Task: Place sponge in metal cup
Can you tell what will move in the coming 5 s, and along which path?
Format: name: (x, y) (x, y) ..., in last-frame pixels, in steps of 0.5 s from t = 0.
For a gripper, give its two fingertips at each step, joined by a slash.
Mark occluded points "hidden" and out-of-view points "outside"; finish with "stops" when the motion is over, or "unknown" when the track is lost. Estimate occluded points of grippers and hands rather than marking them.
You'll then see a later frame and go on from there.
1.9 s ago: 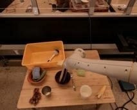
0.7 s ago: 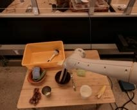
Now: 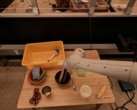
robot's right gripper: (70, 70)/(57, 64) (70, 70)/(57, 64) (65, 64)/(51, 60) (51, 59)/(35, 59) (41, 61)/(25, 66) (42, 63)/(27, 67) (42, 66)/(27, 69) (41, 66)/(26, 69) (41, 67)/(26, 69) (39, 67)/(29, 69) (40, 68)/(29, 70)

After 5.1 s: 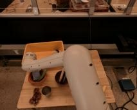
blue sponge: (36, 74) (36, 74) (37, 71) (38, 68) (39, 66) (42, 71) (47, 77) (49, 81) (48, 82) (46, 85) (47, 91)
robot's right gripper: (40, 68)/(30, 70) (38, 69)/(32, 70) (35, 68)/(34, 68) (34, 62)/(33, 62) (35, 59)/(34, 59) (38, 65)/(37, 65) (44, 72)/(43, 72) (45, 75)/(44, 76) (44, 77)/(43, 77) (41, 80)/(40, 80) (41, 85)/(40, 86)

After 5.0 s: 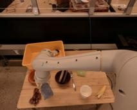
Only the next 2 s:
blue sponge: (47, 91) (46, 91) (46, 92) (46, 91) (44, 93)
robot's right gripper: (41, 85)/(40, 86) (41, 87)/(40, 88) (41, 87)/(40, 88) (45, 85)/(36, 89) (47, 83)/(33, 91)

